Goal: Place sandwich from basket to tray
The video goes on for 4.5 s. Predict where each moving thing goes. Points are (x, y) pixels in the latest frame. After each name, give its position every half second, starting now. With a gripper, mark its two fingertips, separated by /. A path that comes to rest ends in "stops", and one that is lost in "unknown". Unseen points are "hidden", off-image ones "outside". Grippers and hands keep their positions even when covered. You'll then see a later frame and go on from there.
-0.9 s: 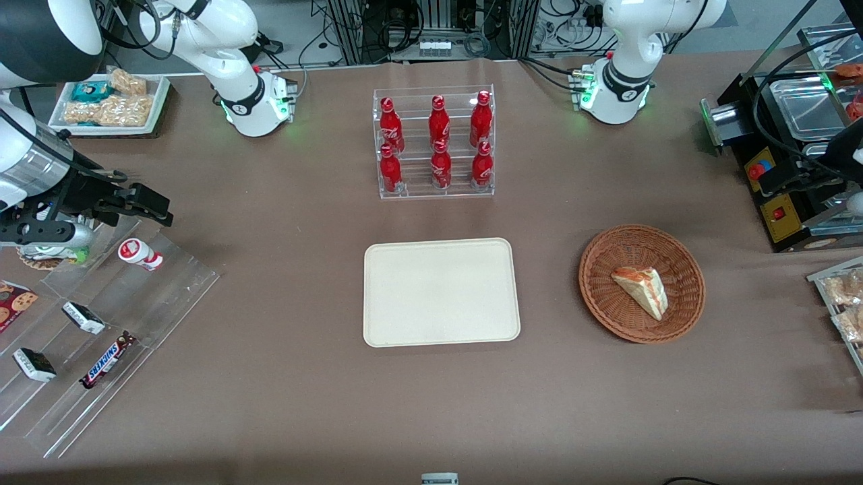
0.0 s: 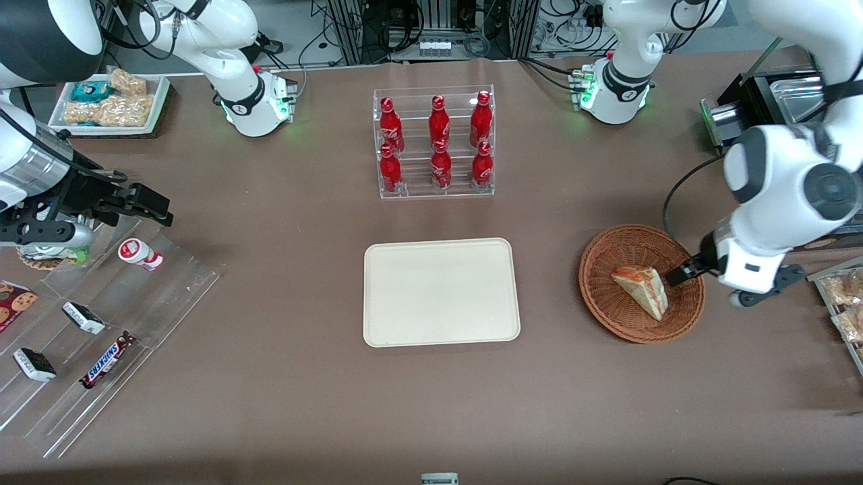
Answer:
triangular sandwich: (643, 290) (643, 290) (629, 291) (565, 295) (500, 300) (448, 302) (440, 298) (434, 295) stops
right gripper: (715, 280)/(739, 291) (674, 290)/(695, 289) (627, 298)/(646, 289) (561, 298)/(578, 293) (494, 299)/(511, 296) (446, 298)/(463, 299) (470, 294)/(494, 299) (533, 285)/(562, 293) (733, 228)/(762, 237) (809, 205)/(836, 214)

